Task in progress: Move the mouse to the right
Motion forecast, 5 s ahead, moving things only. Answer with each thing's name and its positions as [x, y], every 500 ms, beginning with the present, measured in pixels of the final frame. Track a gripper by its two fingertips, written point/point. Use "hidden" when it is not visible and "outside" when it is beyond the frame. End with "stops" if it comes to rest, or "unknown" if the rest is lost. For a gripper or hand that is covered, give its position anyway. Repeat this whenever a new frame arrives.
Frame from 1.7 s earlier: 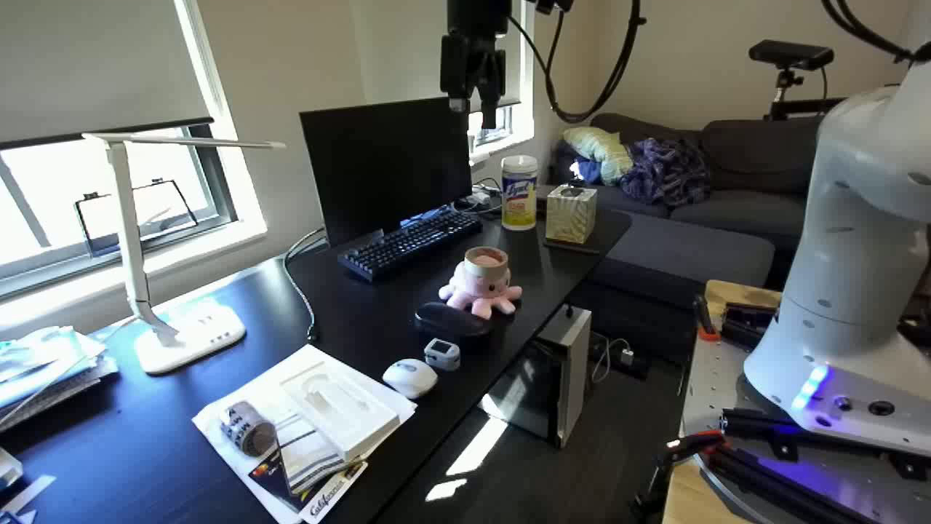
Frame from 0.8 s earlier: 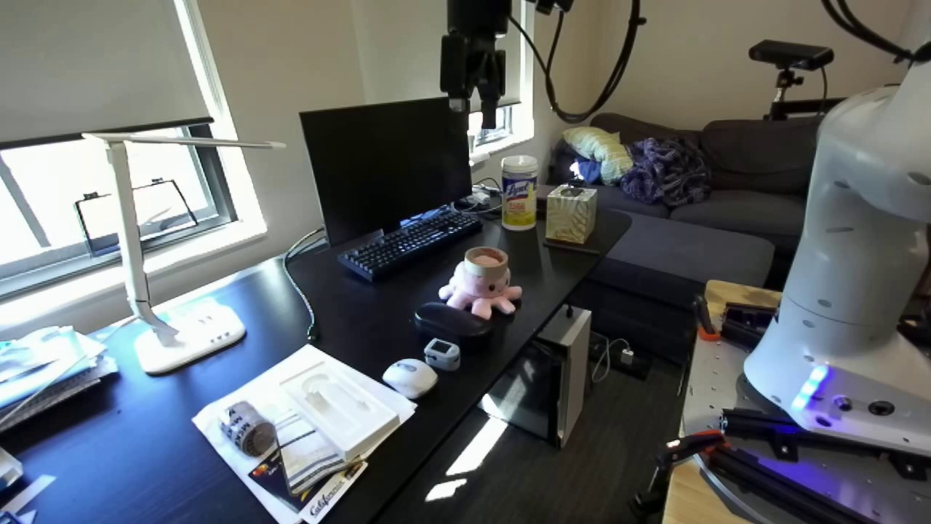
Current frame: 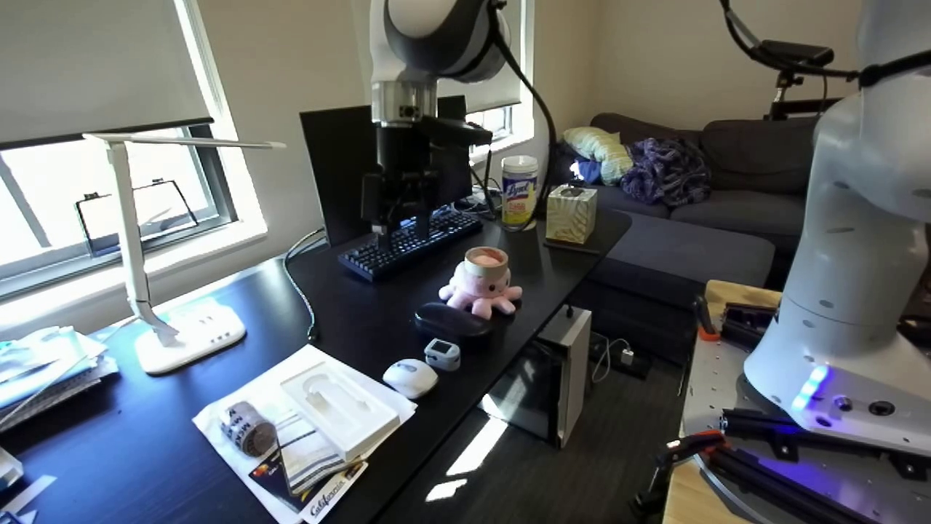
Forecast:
white computer mouse: [410, 378] [410, 378] [410, 378] [410, 378] [410, 378] [410, 378] [410, 378] [410, 378] [408, 376] [417, 315] [461, 236]
gripper: [422, 239]/[387, 249] [420, 245]/[385, 257] [421, 299]/[384, 316] [426, 337]/[393, 366] [415, 348]/[380, 377] [420, 351]/[383, 379] [425, 359]/[389, 388] [424, 367]/[396, 390] [422, 368]/[399, 387] [432, 307]/[408, 323] [470, 227]/[449, 233]

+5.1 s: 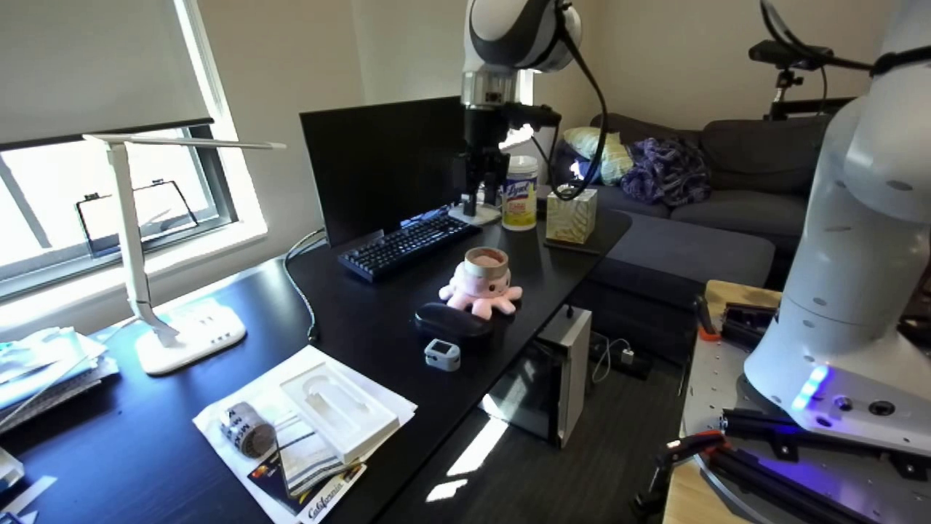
white computer mouse: [474, 214] [526, 198] [524, 204] [536, 221] [552, 234] [556, 246] [552, 250] stops
gripper: [488, 211]/[469, 216] [537, 197]/[527, 200] [534, 201]/[523, 206] [547, 217]/[534, 225] [566, 229]/[551, 236] [566, 245]/[550, 250] [564, 244]/[549, 250] [560, 246]/[548, 254] [562, 246]/[550, 253] [559, 229]/[543, 240] [530, 194]/[512, 197]

